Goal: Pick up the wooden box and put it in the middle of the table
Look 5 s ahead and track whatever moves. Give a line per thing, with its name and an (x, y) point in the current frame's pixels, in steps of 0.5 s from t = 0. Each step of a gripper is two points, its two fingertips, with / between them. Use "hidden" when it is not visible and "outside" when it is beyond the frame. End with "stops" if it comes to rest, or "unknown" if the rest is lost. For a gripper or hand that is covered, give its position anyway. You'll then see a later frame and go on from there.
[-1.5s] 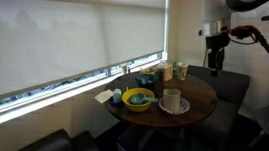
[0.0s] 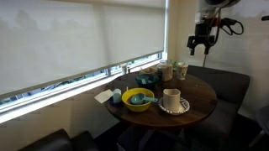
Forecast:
gripper: (206, 54)/(193, 56) (183, 46)/(173, 47) (178, 43)/(169, 45) (170, 46)/(161, 48) (157, 55)/(150, 58) (152, 60)/(146, 63) (149, 68)/(141, 70) (150, 71)/(141, 71) (149, 68)/(139, 69) (146, 72)/(137, 74) (145, 74)/(138, 76)

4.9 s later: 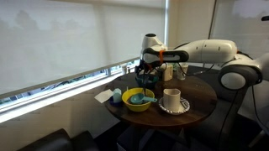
wooden box: (148, 72) (150, 69) (152, 66) (153, 61) (154, 48) (152, 39) (155, 43) (161, 48) (167, 56) (169, 58) (171, 63)
gripper: (146, 74)/(138, 76) (144, 76)/(141, 77) (145, 74)/(145, 74) (148, 63)/(147, 63) (148, 48)/(148, 48) (147, 37)/(146, 37) (148, 42)/(147, 42) (151, 48)/(150, 48) (157, 57)/(156, 57) (157, 58)/(156, 58) (166, 66)/(165, 66)

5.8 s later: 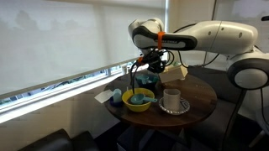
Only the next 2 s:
wooden box: (173, 74) (171, 75) (169, 78) (166, 82) (163, 85)
gripper: (163, 76)/(162, 76) (161, 77)/(160, 77) (158, 77)/(157, 77) (155, 78)/(153, 78) (156, 75)/(149, 76)

